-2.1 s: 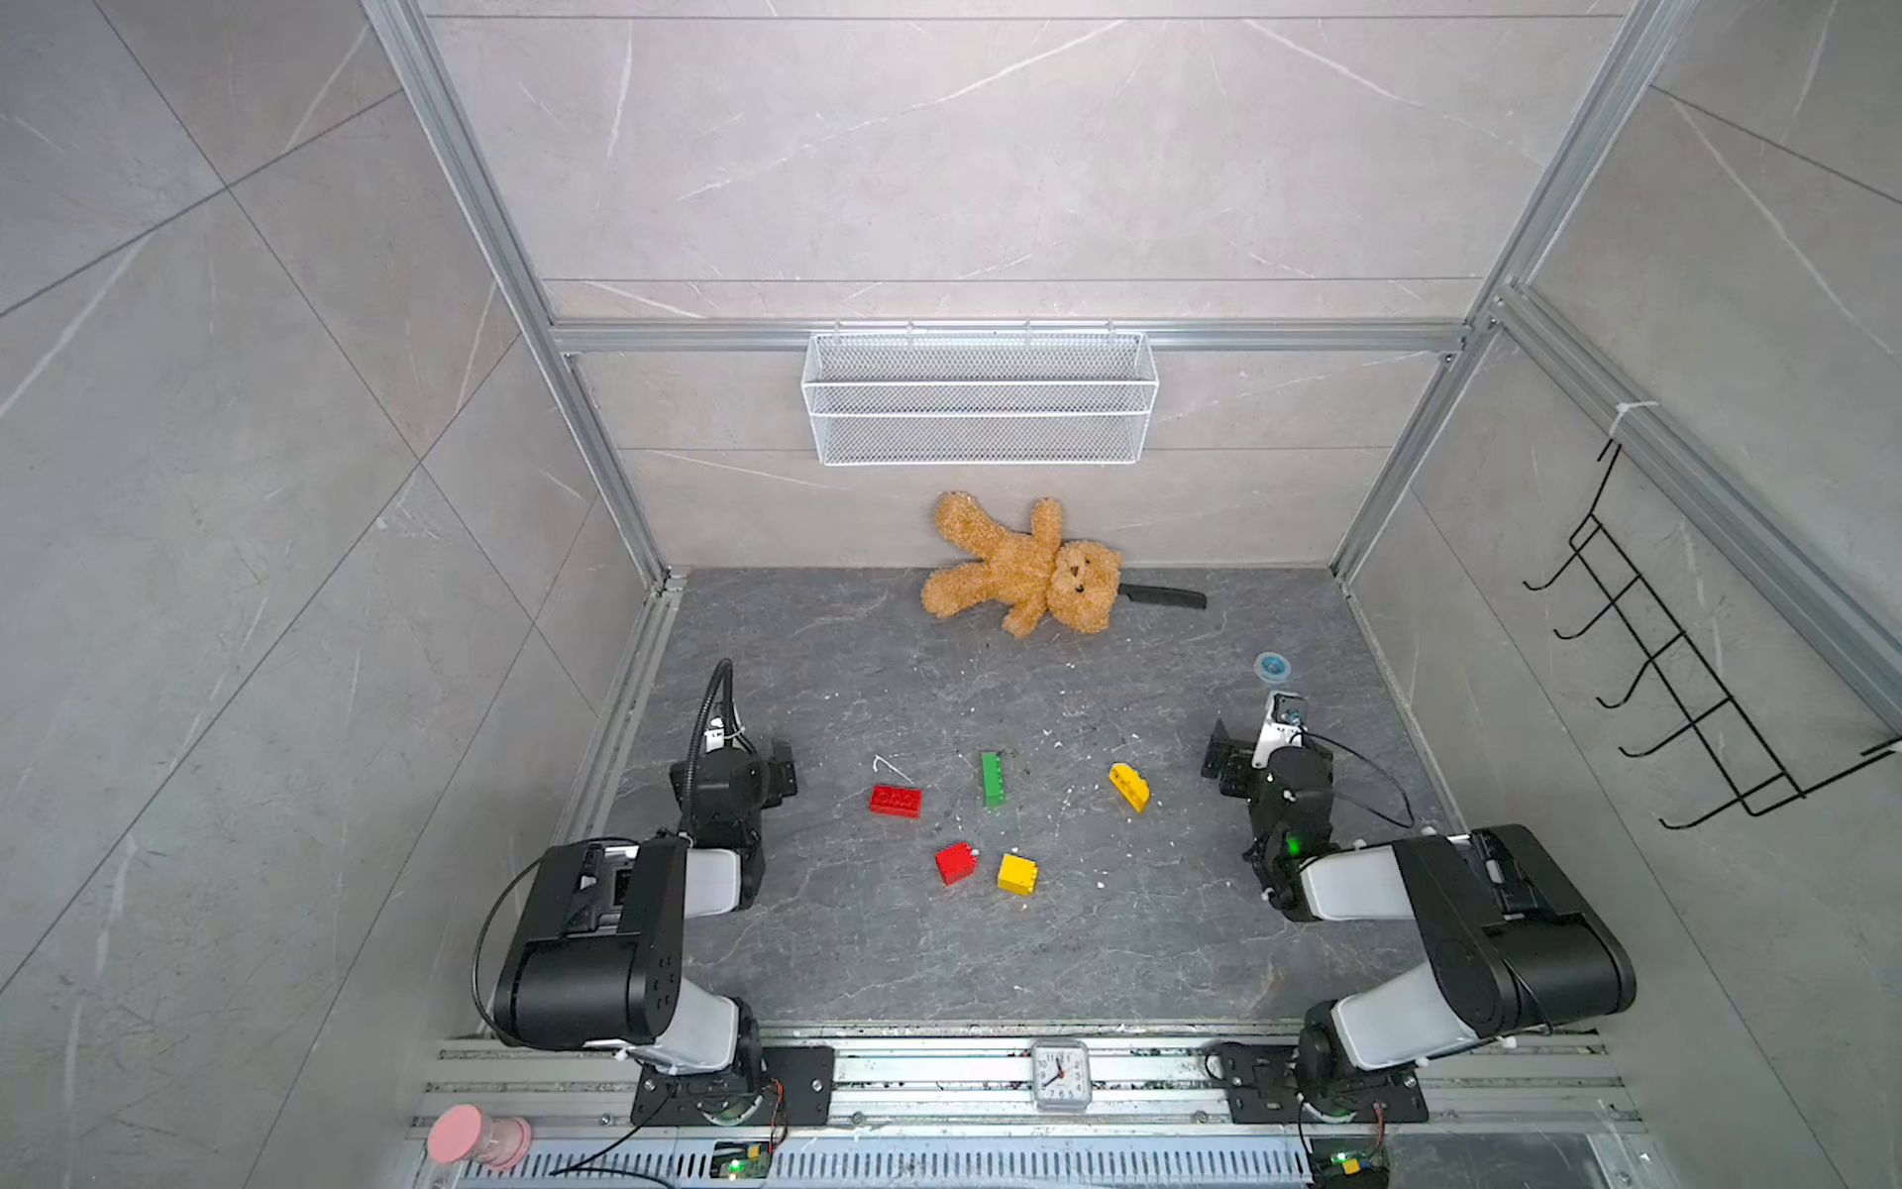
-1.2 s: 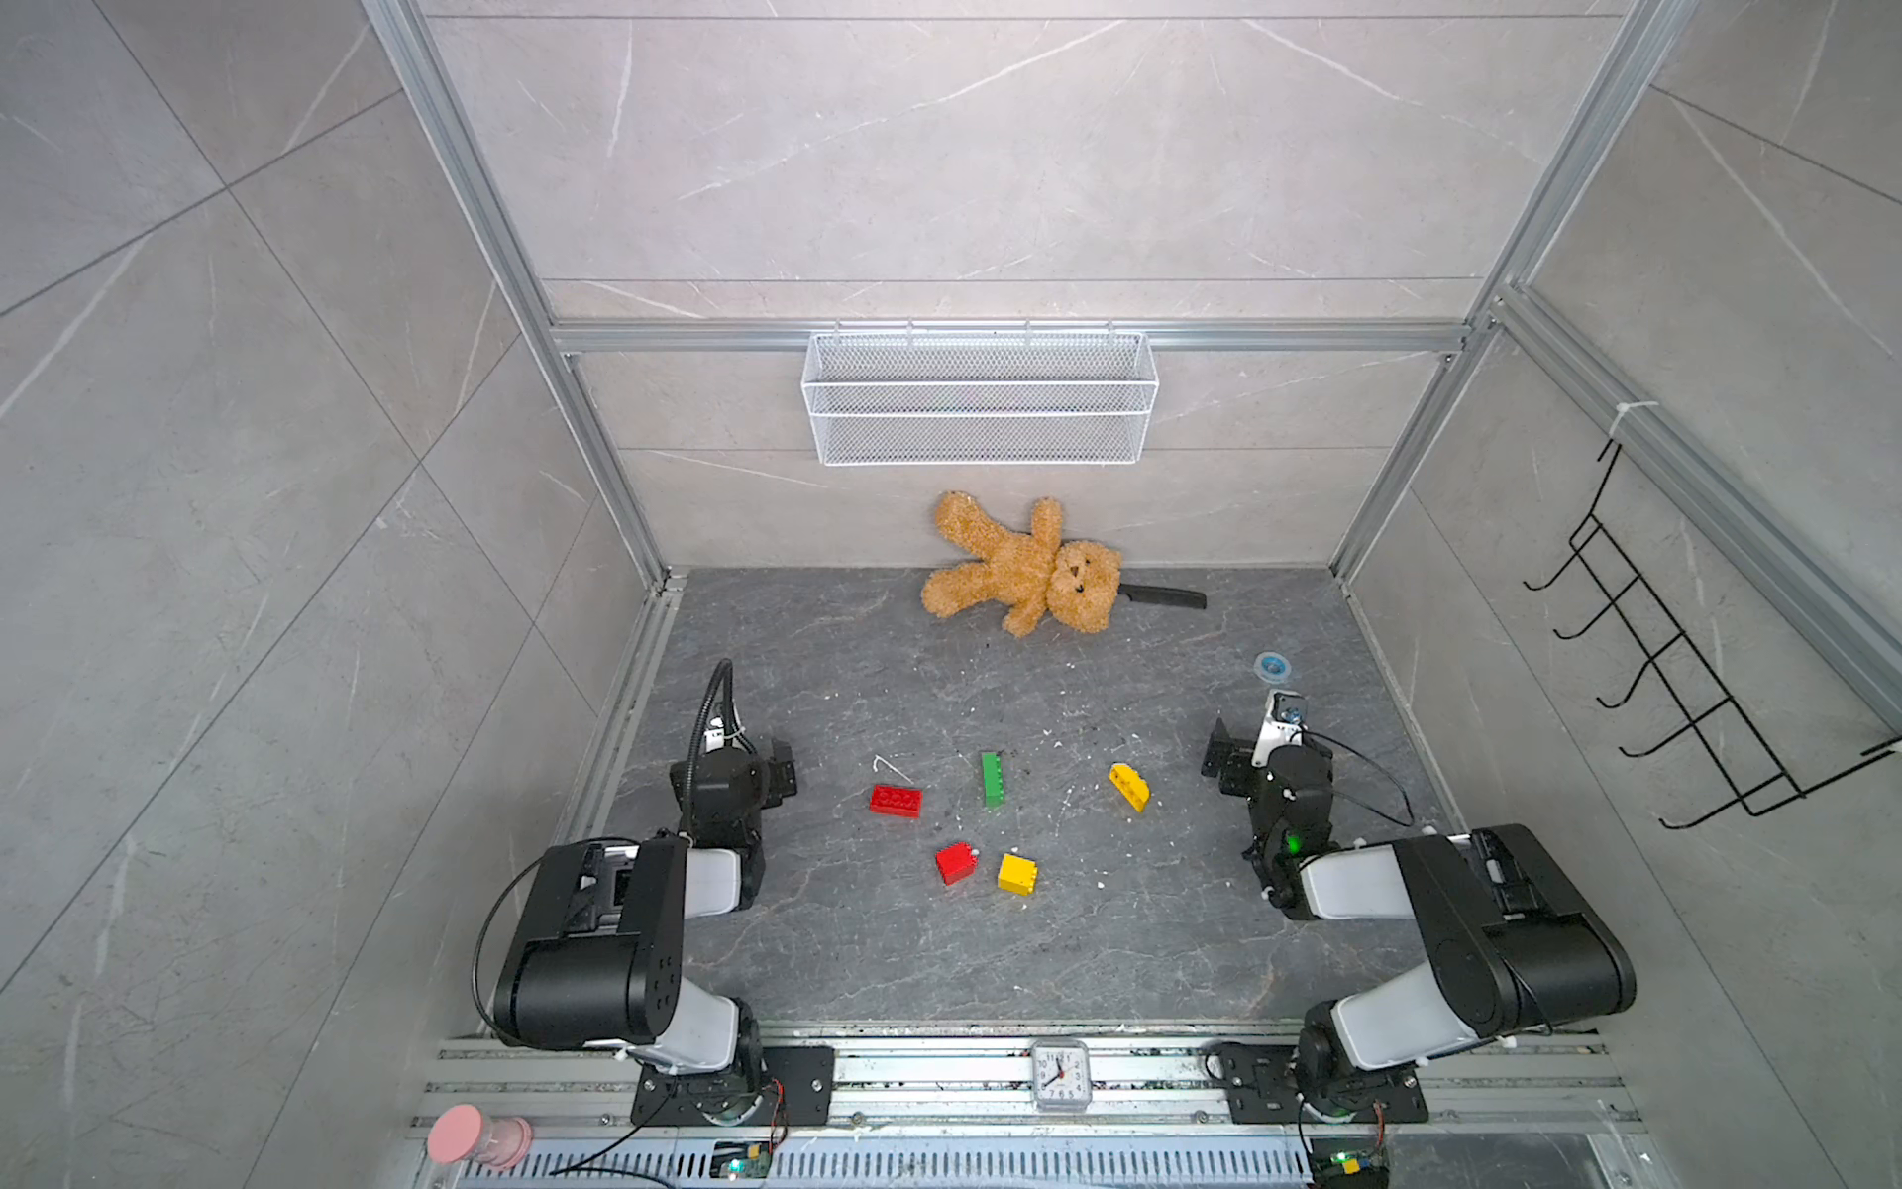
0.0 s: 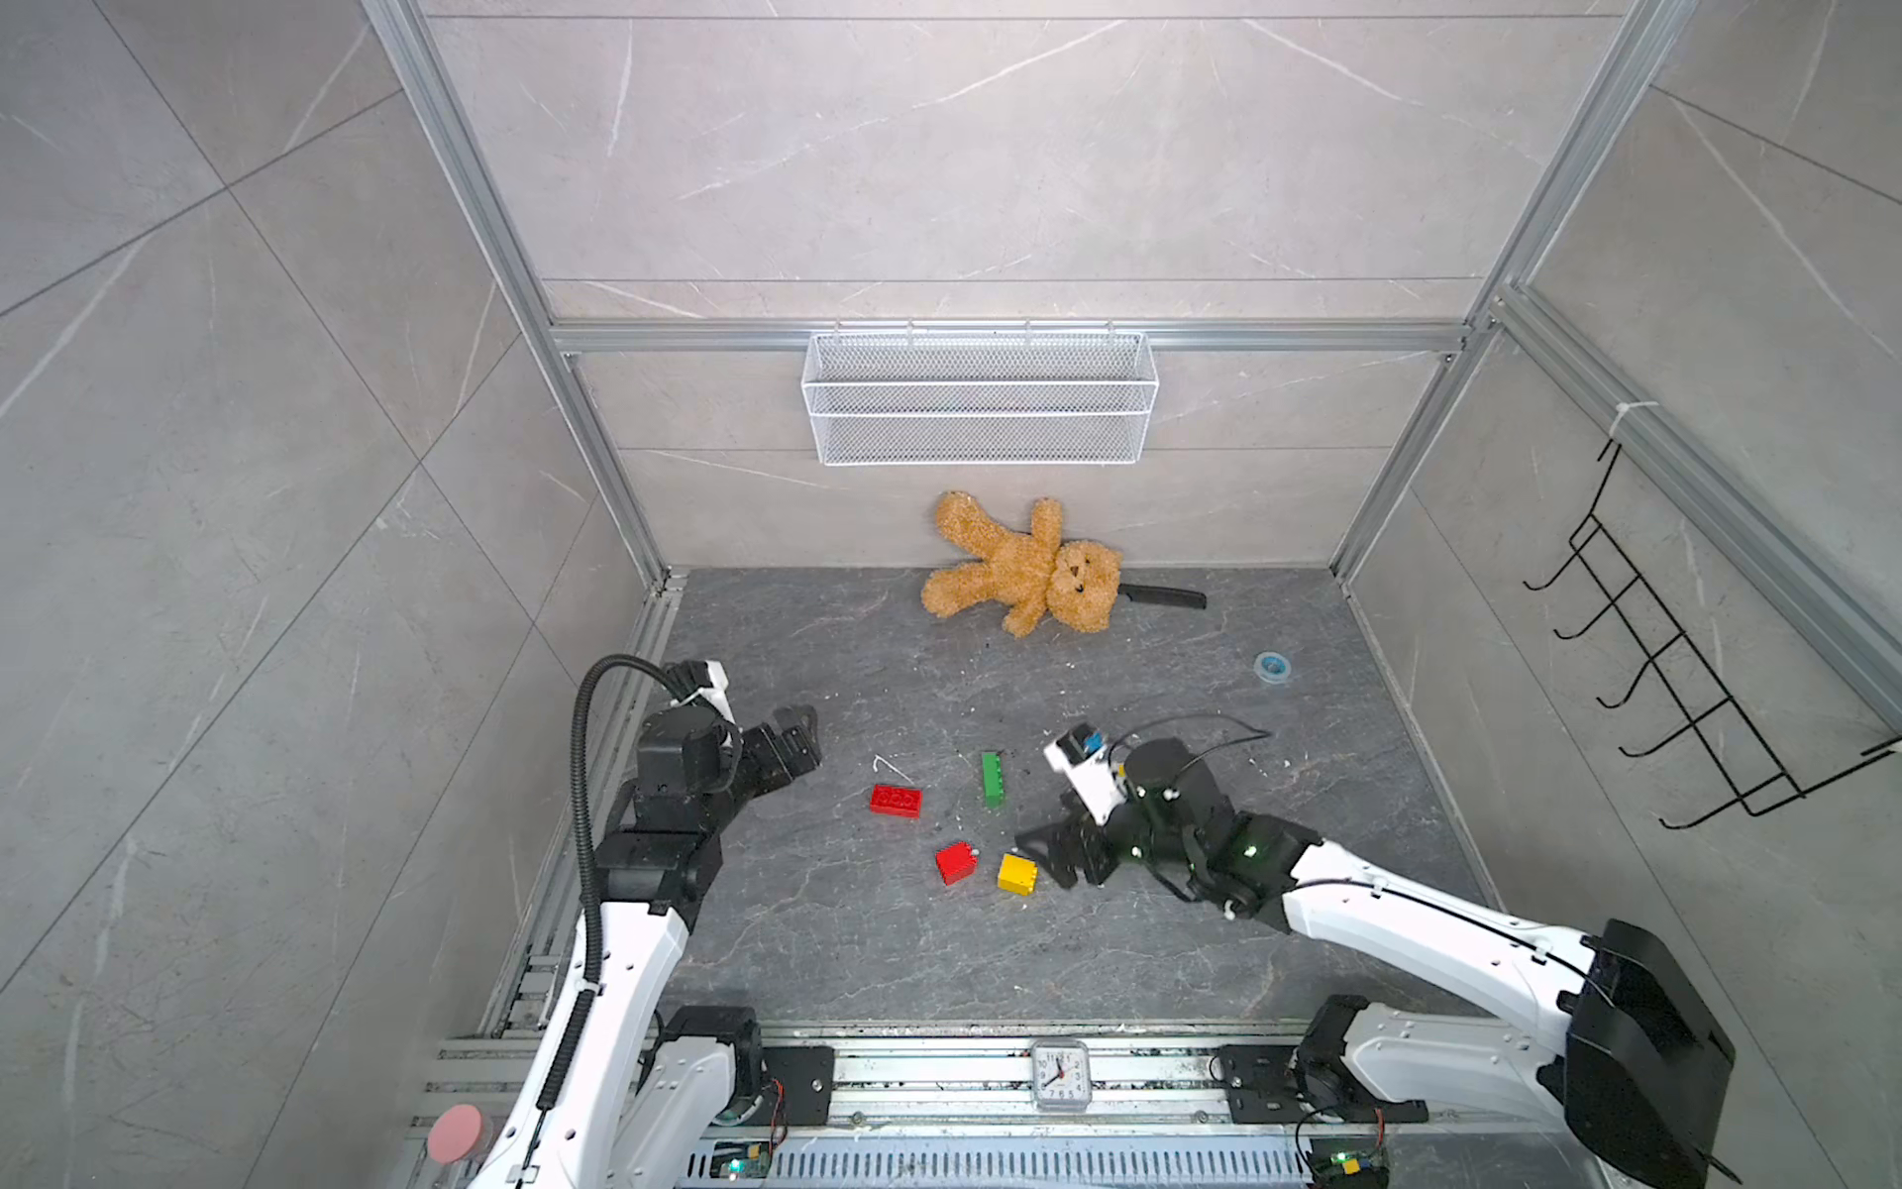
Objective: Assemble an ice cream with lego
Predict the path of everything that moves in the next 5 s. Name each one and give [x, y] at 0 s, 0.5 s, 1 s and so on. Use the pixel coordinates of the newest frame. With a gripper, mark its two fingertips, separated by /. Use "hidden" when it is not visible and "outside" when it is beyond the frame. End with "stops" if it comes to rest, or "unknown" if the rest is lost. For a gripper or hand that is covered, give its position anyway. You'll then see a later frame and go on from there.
small yellow square brick: [1016, 874] [1016, 874] [1016, 874] [1013, 874] [1010, 873] [1012, 869] [1016, 863] [1055, 899] [1082, 923] [1070, 911] [1070, 913]
robot's left gripper: [743, 742]/[811, 712] [769, 780]/[833, 750] [775, 781]/[839, 750] [769, 781]/[835, 748] [770, 785]/[836, 753] [767, 792]/[835, 760] [772, 782]/[842, 753] [836, 793]/[906, 779] [835, 789]/[907, 777] [829, 785]/[902, 774] [825, 775]/[899, 764]
robot's right gripper: [1018, 839]/[1059, 800] [1018, 917]/[1057, 863] [1009, 907]/[1040, 861] [1010, 904]/[1027, 878] [1003, 897]/[1028, 858] [1008, 898]/[1024, 871] [1007, 866]/[1023, 848] [1100, 957]/[1120, 941] [1080, 939]/[1099, 924] [1052, 923]/[1091, 891] [1074, 916]/[1116, 877]

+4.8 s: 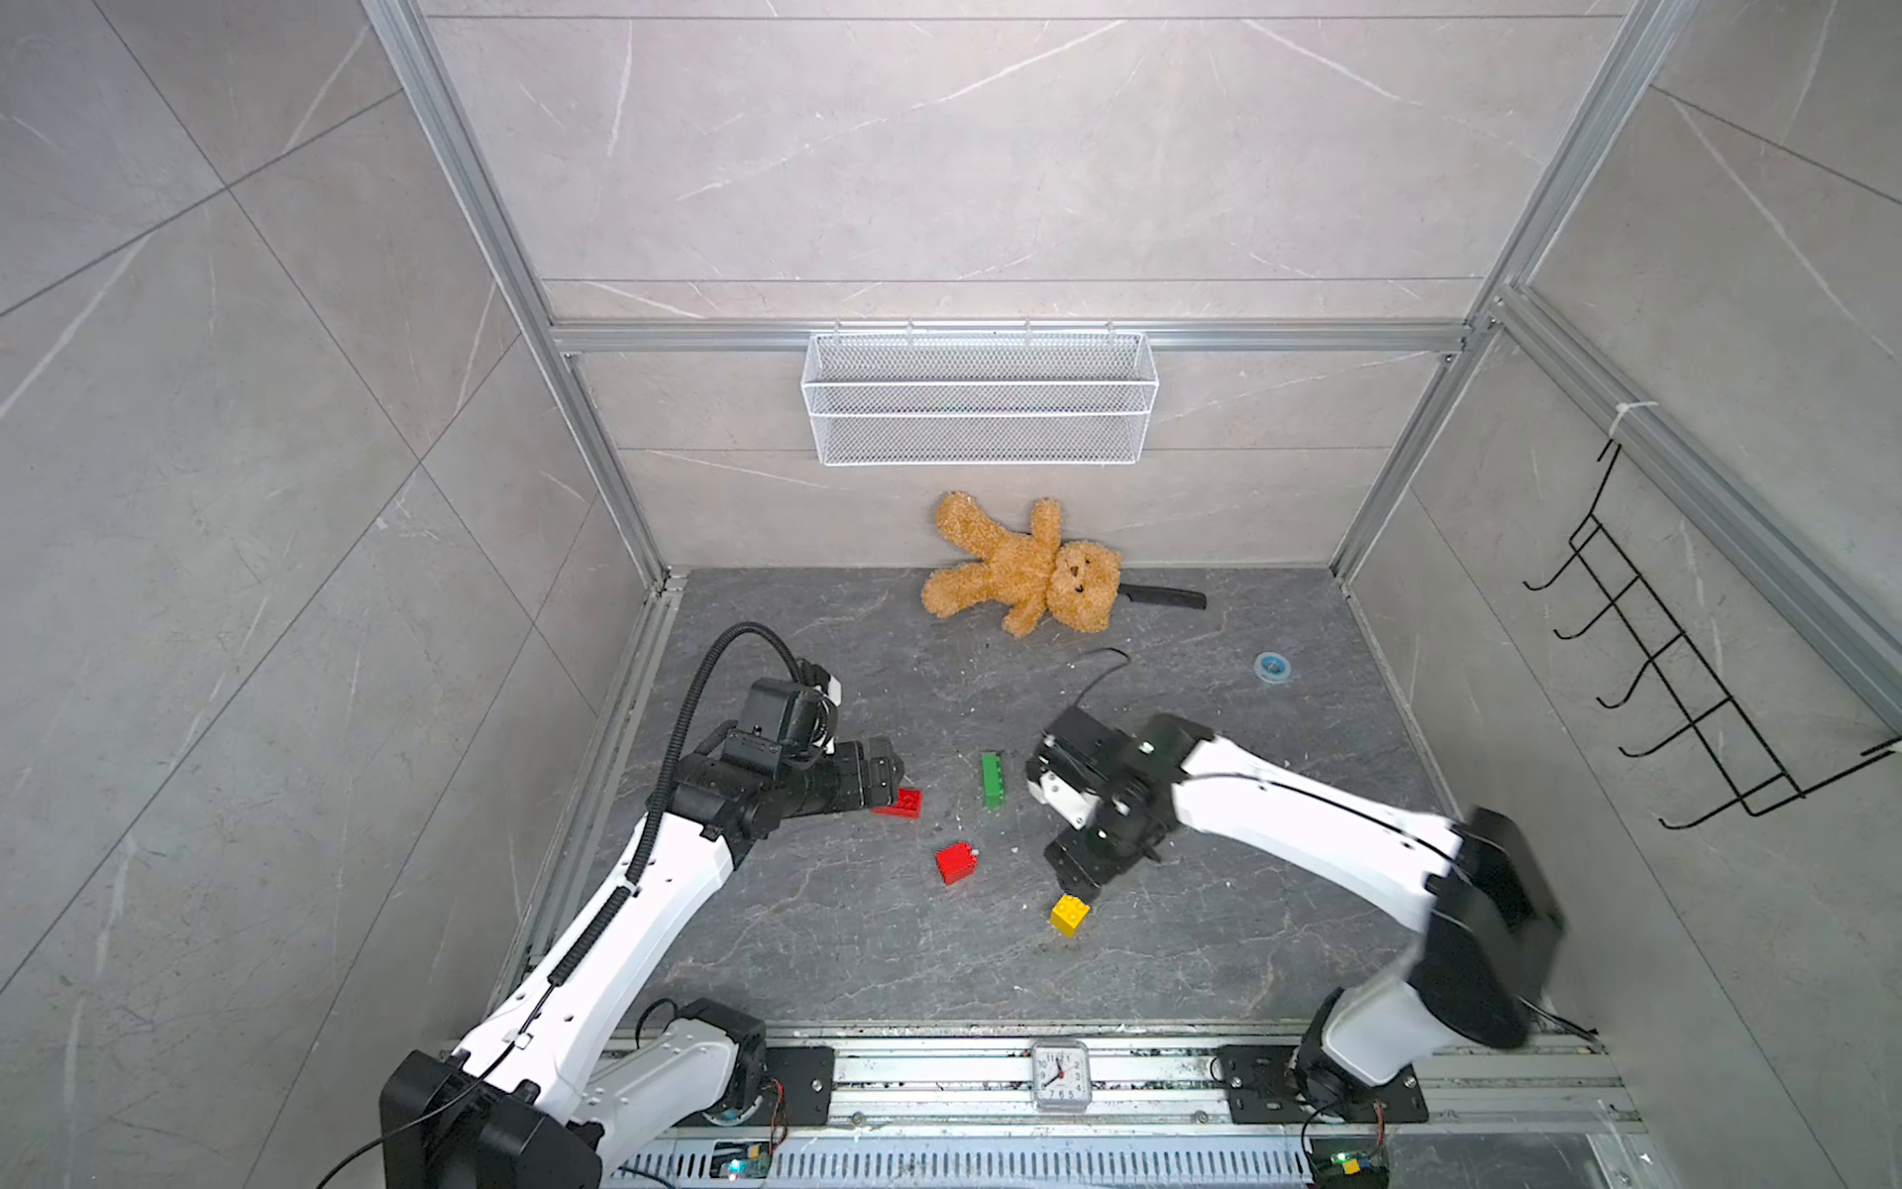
small red square brick: [954, 862] [954, 862] [954, 862] [954, 862] [954, 862] hidden hidden [915, 844] [914, 853] [919, 865] [912, 872]
robot's left gripper: [827, 780]/[901, 769] [818, 773]/[893, 762] [817, 774]/[892, 764] [811, 779]/[887, 769] [772, 781]/[853, 767] [783, 789]/[859, 773] [779, 788]/[856, 771] [763, 797]/[842, 778] stops
robot's right gripper: [1065, 890]/[1108, 854] [1060, 923]/[1096, 887] [1057, 912]/[1077, 893] [1026, 893]/[1057, 863] [972, 858]/[1018, 833] [941, 910]/[990, 892] [896, 875]/[946, 853] [884, 854]/[928, 834] [889, 854]/[919, 833] [922, 855]/[941, 840] [895, 880]/[912, 860]

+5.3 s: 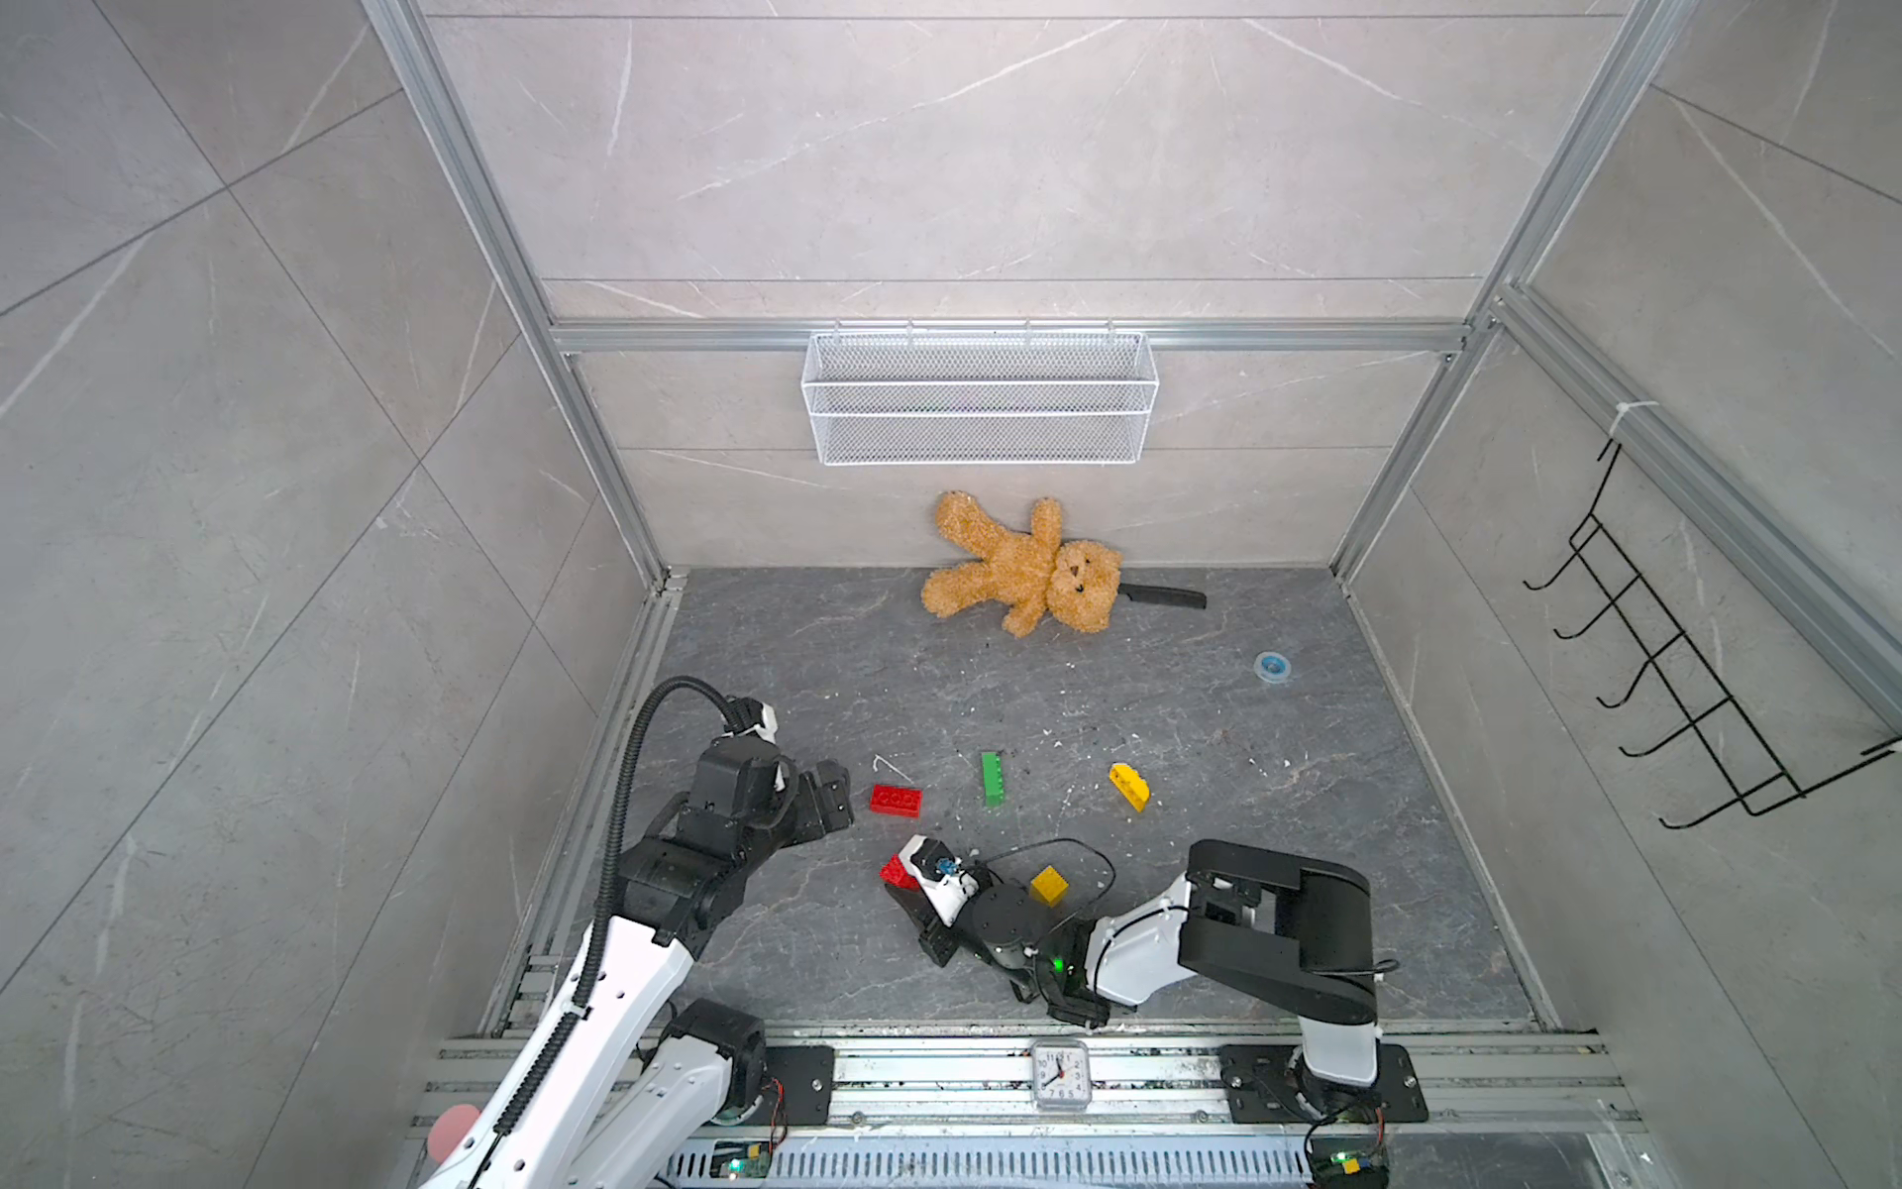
robot's left gripper: [767, 796]/[844, 776] [773, 789]/[850, 770] [772, 790]/[849, 770] [749, 787]/[829, 764] [720, 790]/[793, 751] [732, 791]/[803, 753] [728, 787]/[799, 748] [737, 788]/[806, 750] [855, 797]/[911, 780] [883, 793]/[940, 779] [866, 796]/[927, 780]
robot's right gripper: [888, 886]/[904, 865] [893, 898]/[909, 878] [894, 925]/[930, 880] [859, 853]/[897, 807] [914, 920]/[941, 876] [912, 923]/[935, 885] [908, 915]/[926, 886] [928, 892]/[943, 871] [1042, 854]/[1060, 834] [1043, 871]/[1061, 853] [1036, 875]/[1054, 858]

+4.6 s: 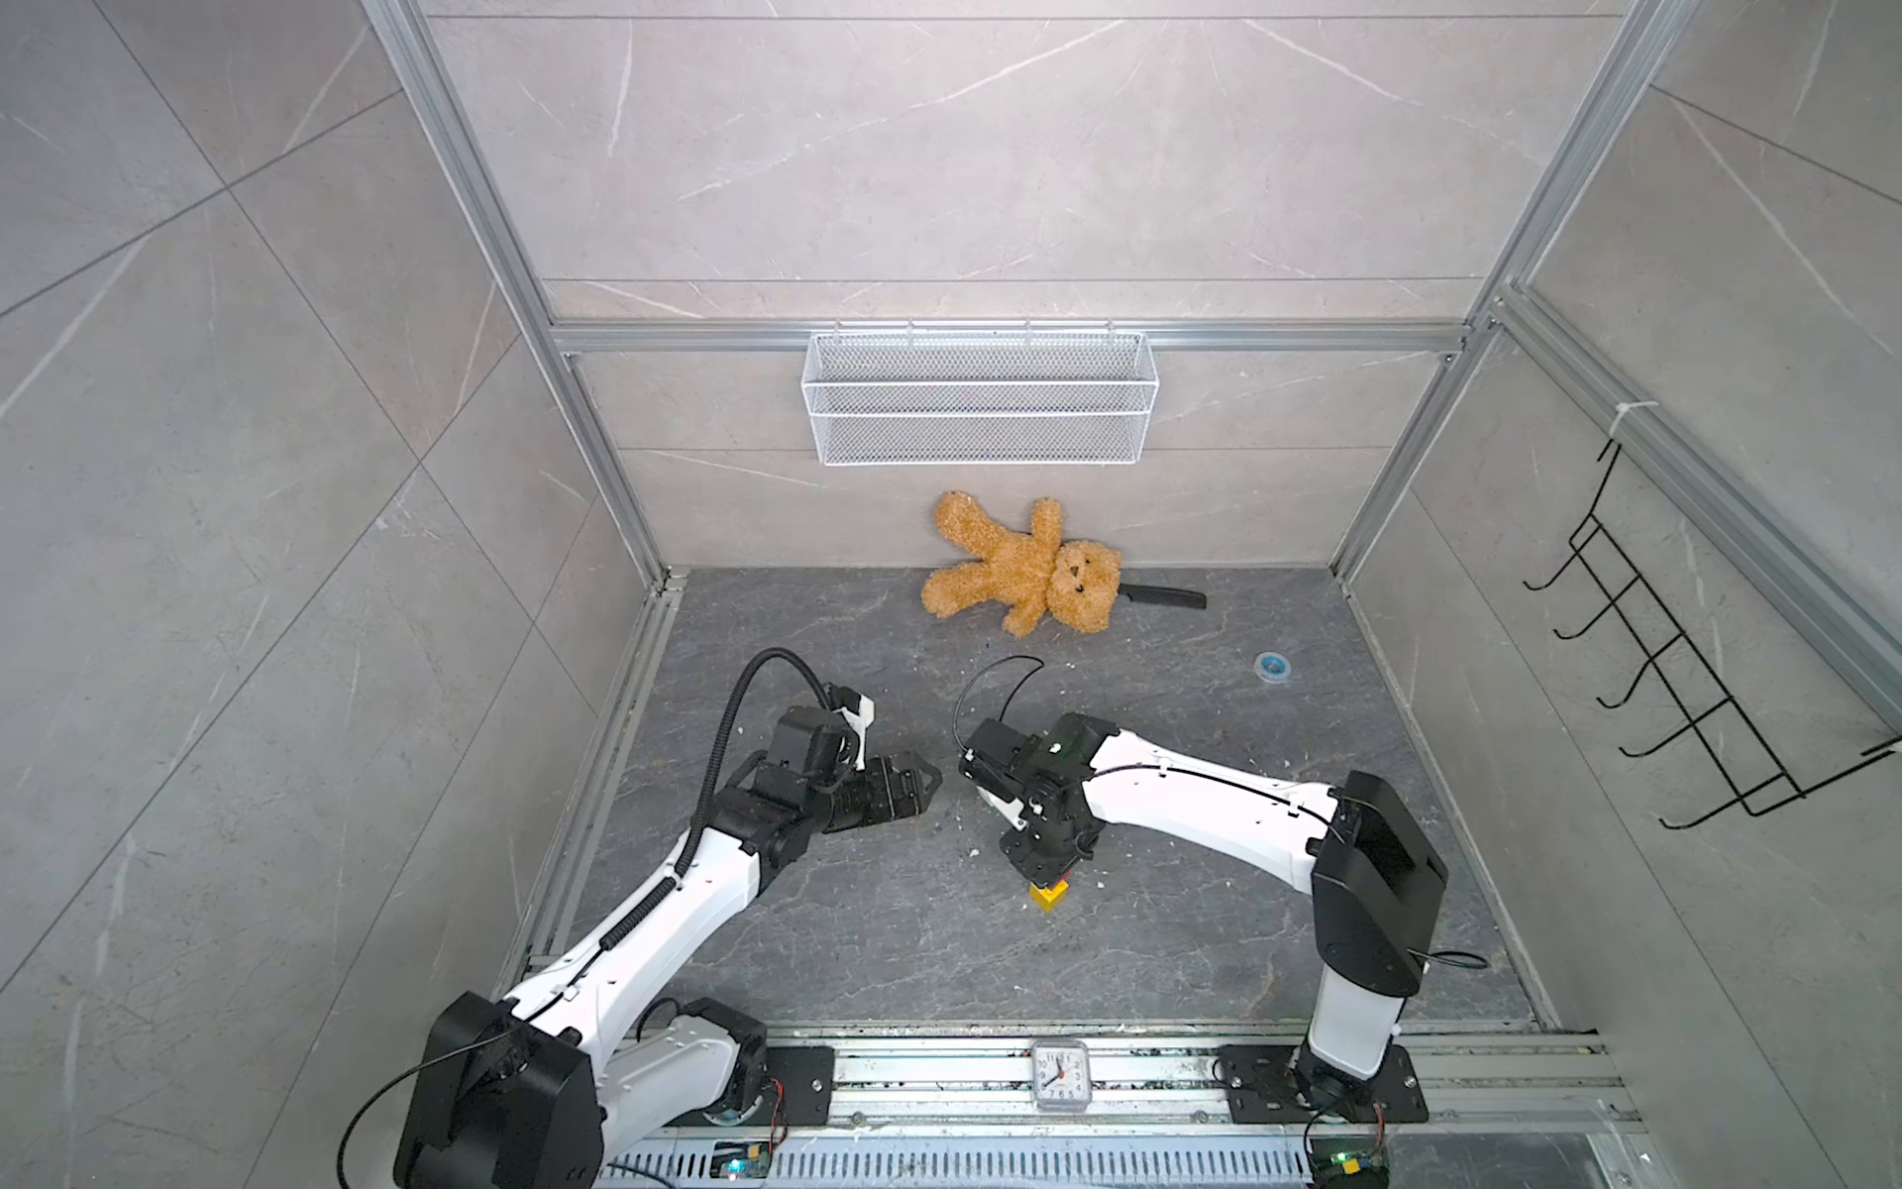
robot's left gripper: [880, 792]/[938, 777] [862, 798]/[924, 782] [855, 802]/[919, 786] [854, 802]/[918, 786] [853, 802]/[916, 786] [851, 803]/[915, 787] [848, 803]/[913, 787] [844, 807]/[910, 791] [825, 806]/[896, 788] [796, 785]/[864, 757] [795, 790]/[863, 763]
robot's right gripper: [1039, 871]/[1058, 854] [1037, 875]/[1054, 858] [1042, 877]/[1060, 860] [1041, 881]/[1059, 863] [1042, 880]/[1060, 864] [1042, 885]/[1059, 868] [1040, 888]/[1058, 872] [1035, 886]/[1057, 867] [1028, 887]/[1071, 851] [979, 775]/[1022, 760] [966, 762]/[1002, 751]

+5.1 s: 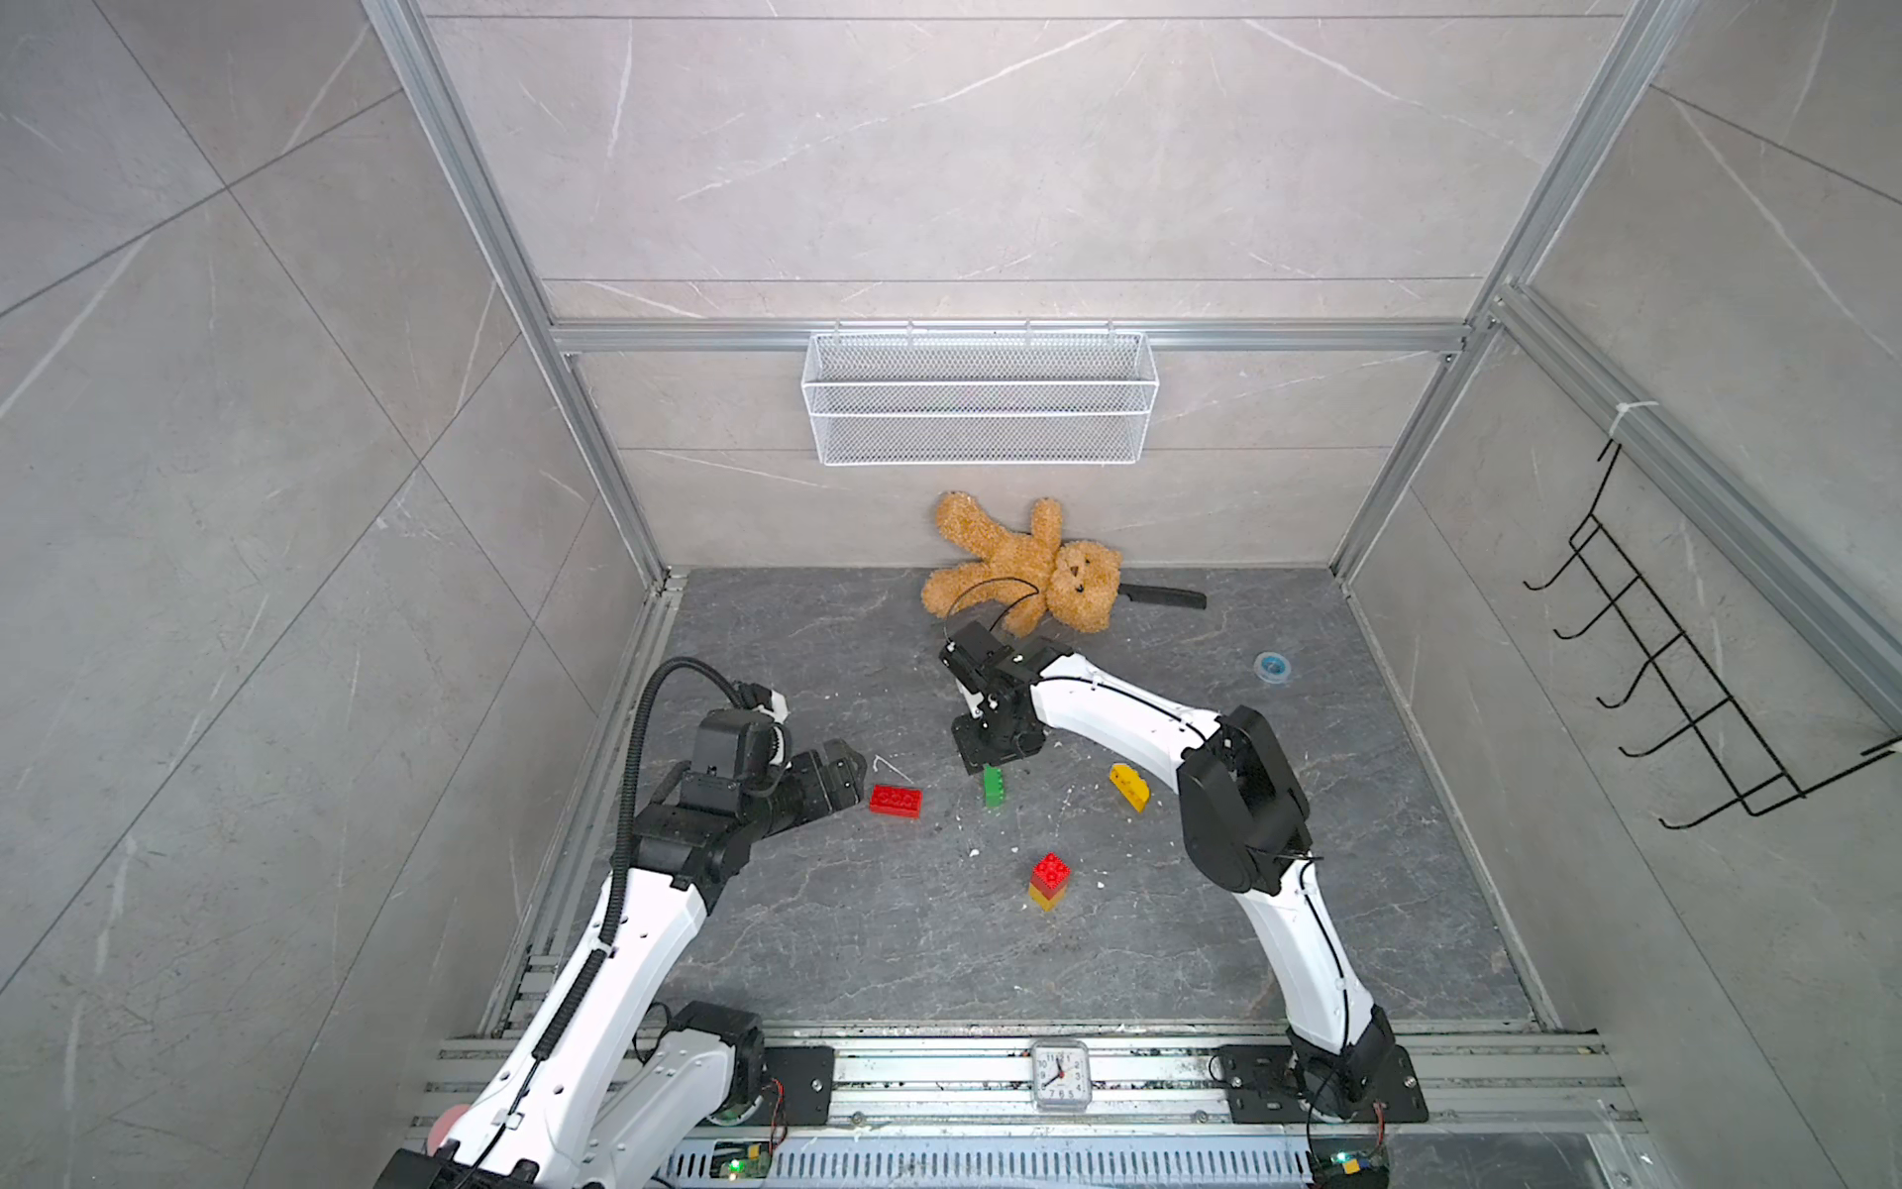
long green brick: [993, 776] [1010, 779] [1065, 771] [1080, 767] [1056, 786] stops
robot's right gripper: [968, 763]/[1003, 752] [1000, 779]/[1017, 772] [1068, 761]/[1080, 752] [1070, 769]/[1092, 750] [1030, 789]/[1062, 770] [1028, 757]/[1062, 745] [1049, 775]/[1068, 766] [1059, 768]/[1087, 752] [1037, 770]/[1079, 754] [1021, 799]/[1052, 760] [1027, 812]/[1046, 781]

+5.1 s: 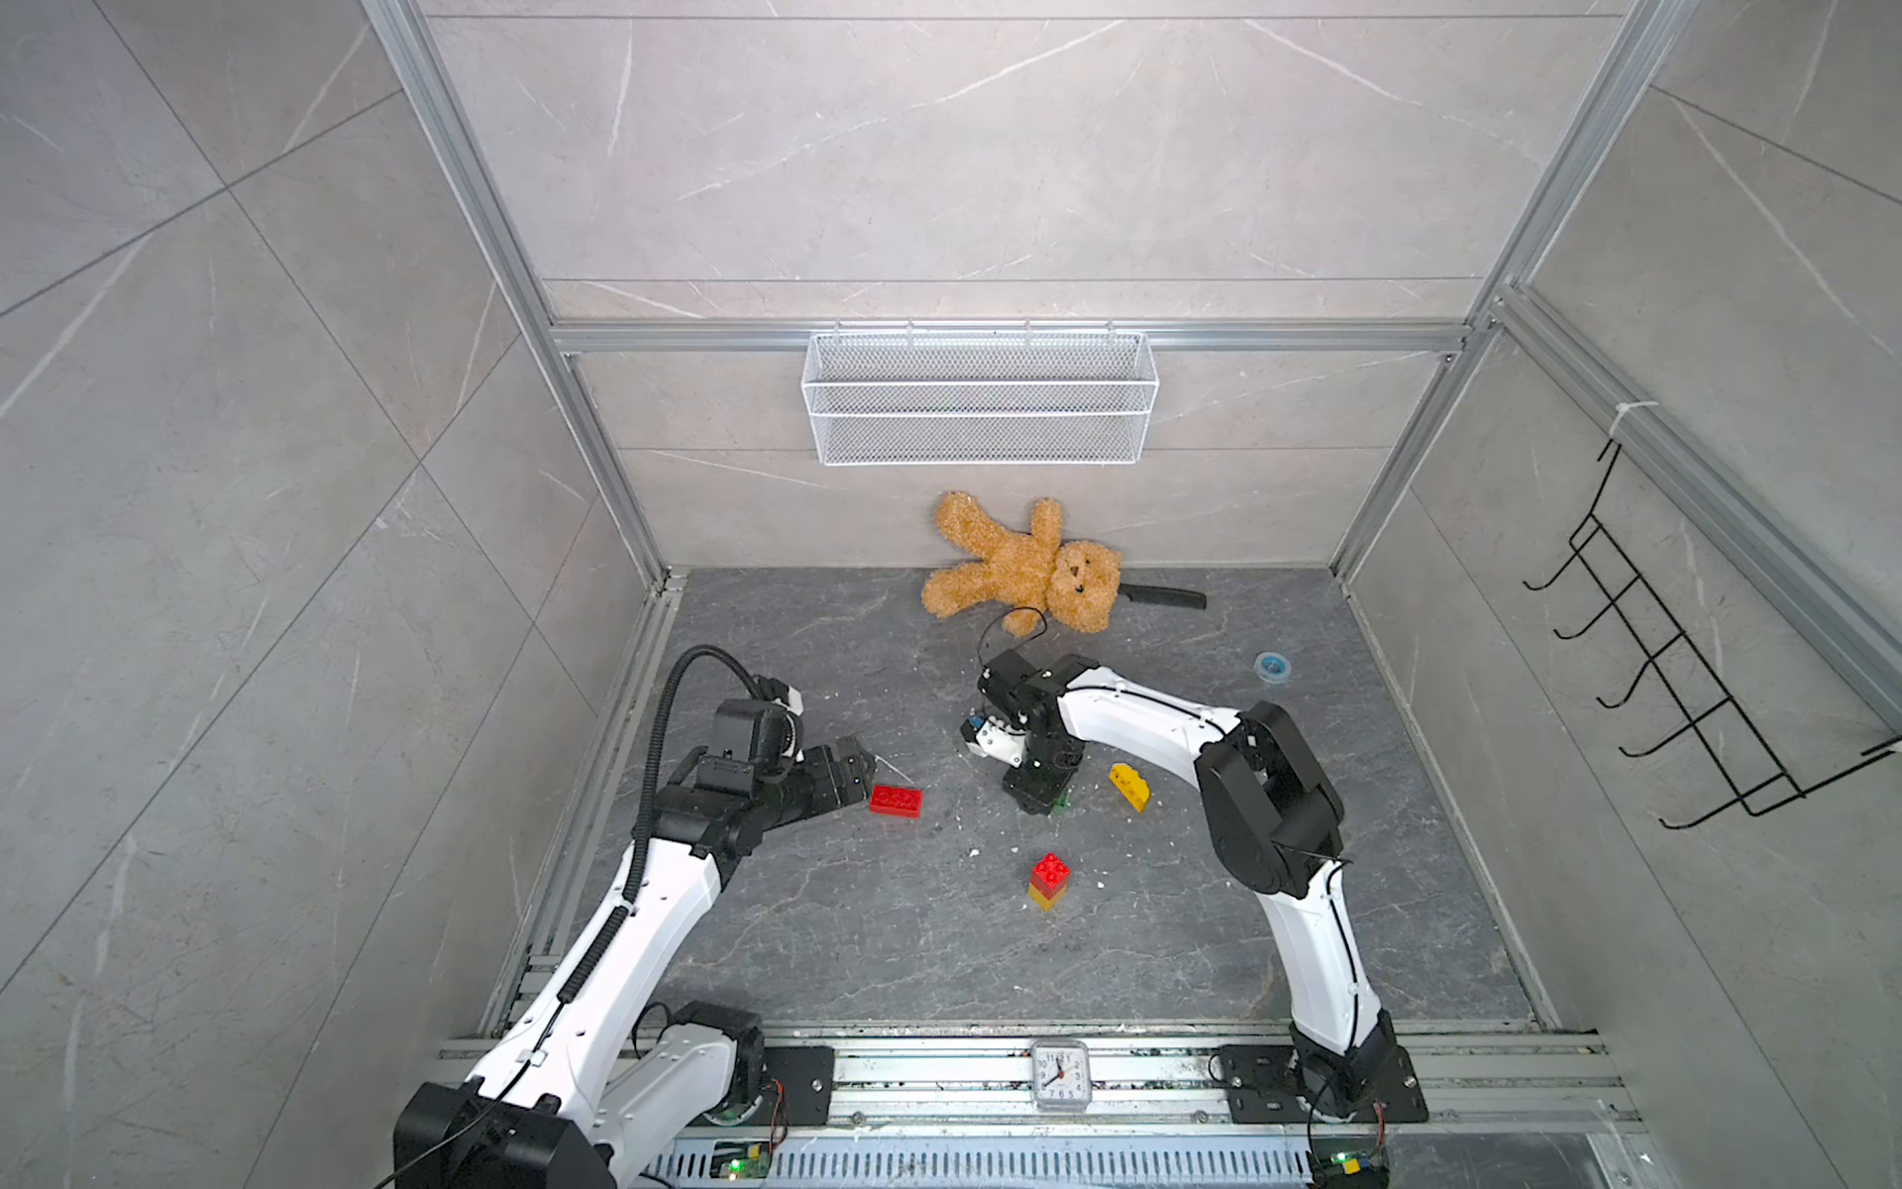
long green brick: [1043, 794] [1043, 782] [1008, 679] [993, 684] [991, 683] [990, 681] [988, 689] [983, 710] [981, 722] hidden hidden
robot's left gripper: [805, 786]/[873, 764] [814, 774]/[881, 754] [932, 709]/[970, 723] [968, 665]/[991, 685] [991, 682]/[1006, 699] [996, 692]/[1005, 703] [1000, 695]/[1006, 702] [981, 697]/[994, 701] [961, 781]/[982, 783] [971, 800]/[993, 802] [957, 793]/[1004, 798]
robot's right gripper: [1029, 810]/[1045, 783] [1025, 784]/[1039, 771] [997, 669]/[996, 670] [985, 679]/[980, 676] [985, 678]/[980, 674] [985, 676]/[980, 671] [983, 680]/[974, 673] [1044, 623]/[1060, 616] [1082, 718]/[1128, 721] [1070, 761]/[1119, 760] [1045, 765]/[1095, 760]

